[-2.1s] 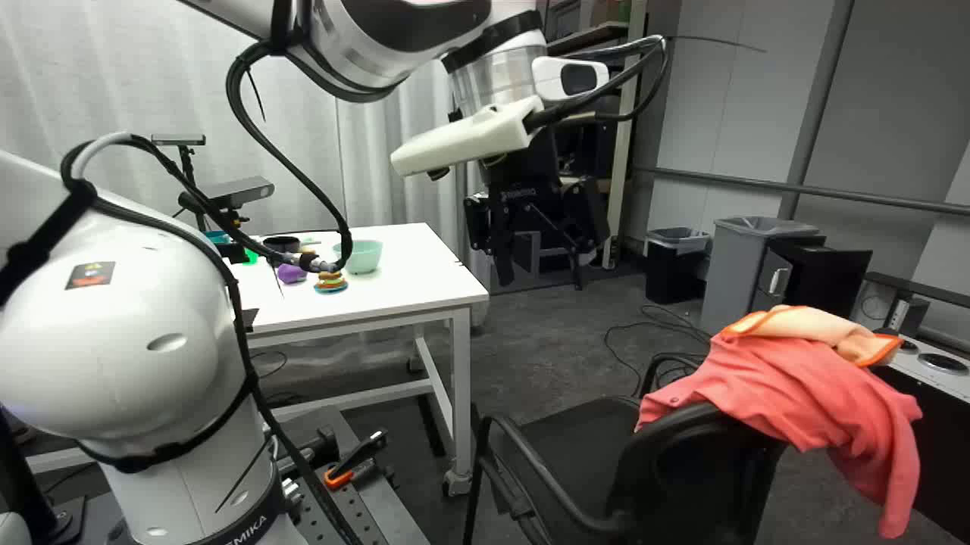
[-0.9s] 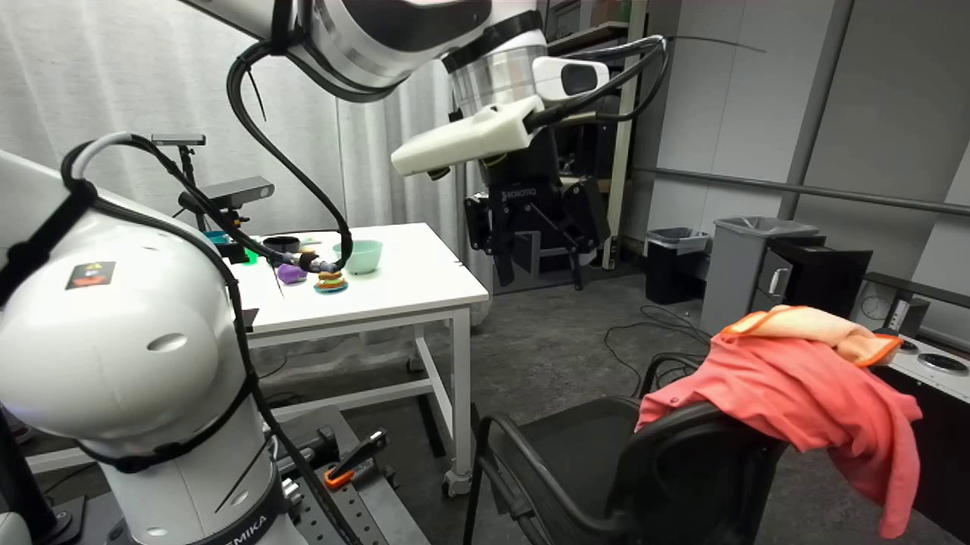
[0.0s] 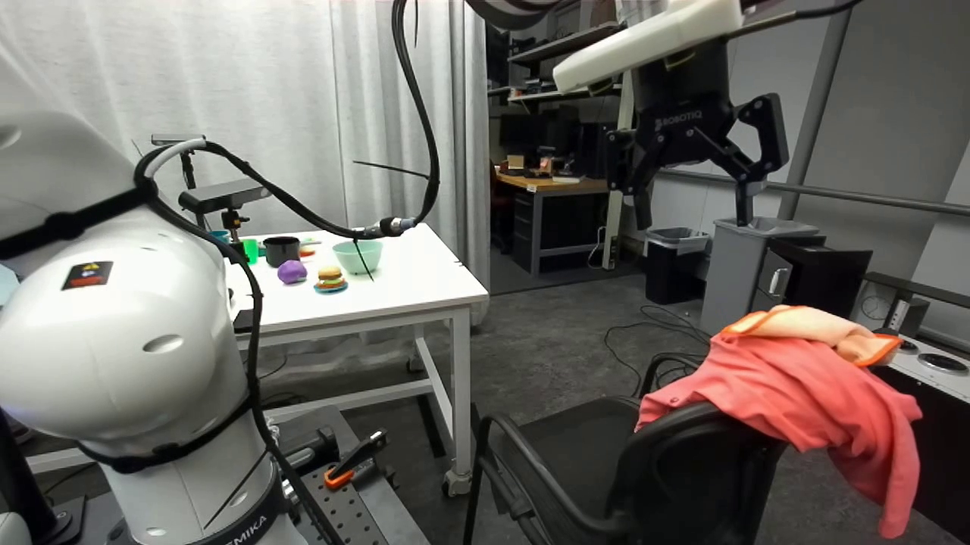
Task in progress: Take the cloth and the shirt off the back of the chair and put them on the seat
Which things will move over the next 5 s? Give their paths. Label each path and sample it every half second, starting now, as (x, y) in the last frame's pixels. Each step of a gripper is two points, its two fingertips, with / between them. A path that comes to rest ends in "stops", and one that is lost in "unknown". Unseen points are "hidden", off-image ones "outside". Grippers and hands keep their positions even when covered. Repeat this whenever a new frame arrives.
orange cloth: (812, 330) (812, 330) (812, 330) (812, 330) (813, 331) (818, 335) (827, 330) (824, 284) (769, 243) (700, 245) (659, 265)
gripper: (745, 223)/(652, 228) (748, 232)/(656, 234) (792, 274)/(701, 267) (822, 291)/(741, 274) (835, 318)/(765, 295) (837, 333)/(796, 318) (829, 335)/(827, 334) (852, 248)/(850, 247) (778, 194)/(776, 194) (712, 214)/(711, 213) (672, 235)/(671, 235)

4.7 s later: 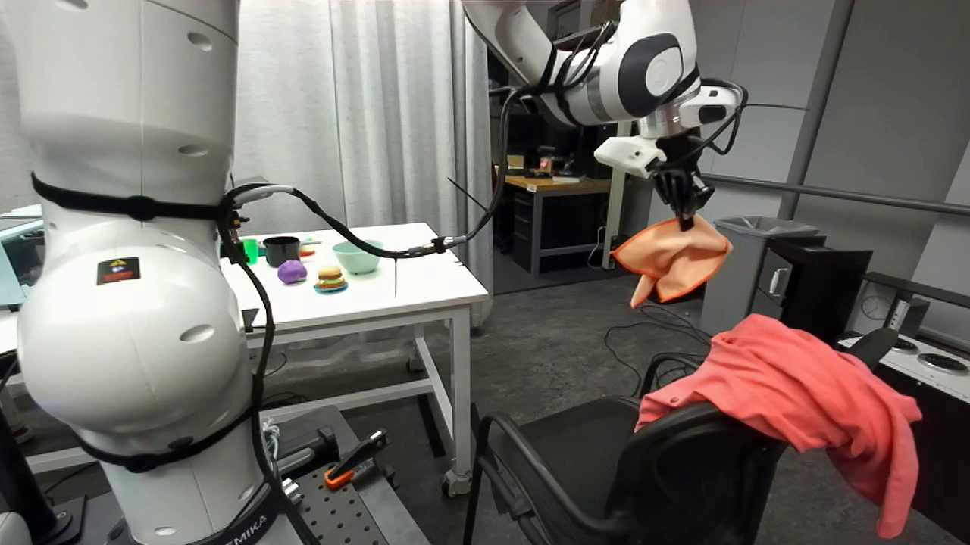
orange cloth: (671, 257) (649, 272) (625, 351) (602, 436) (591, 475) stops
coral pink shirt: (803, 398) (803, 398) (803, 398) (803, 398) (803, 398) (803, 398) (803, 398) (803, 398) (802, 397) (796, 378) (744, 323)
gripper: (687, 227)/(686, 227) (665, 241)/(663, 240) (676, 250)/(657, 238) (709, 249)/(675, 233) (726, 260)/(688, 246) (740, 303)/(699, 286) (764, 339)/(719, 318) (776, 353)/(734, 332) (769, 344)/(754, 337) (769, 307)/(767, 307) (759, 226)/(757, 225)

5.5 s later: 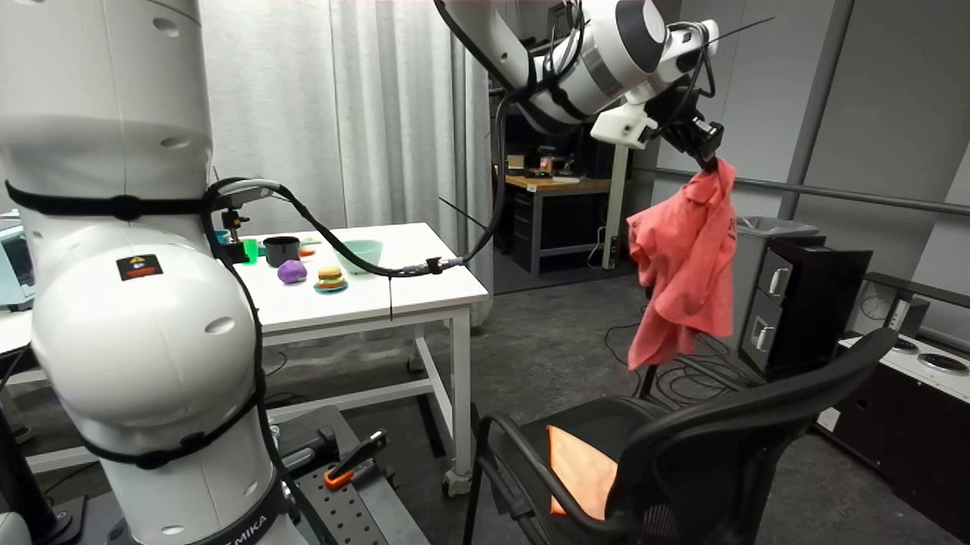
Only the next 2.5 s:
coral pink shirt: (685, 262) (643, 366) (600, 471) stops
gripper: (712, 166)/(711, 166) (684, 216)/(669, 210) (665, 247)/(635, 226) (676, 231)/(645, 210) (685, 208)/(652, 188) (682, 201)/(648, 182)

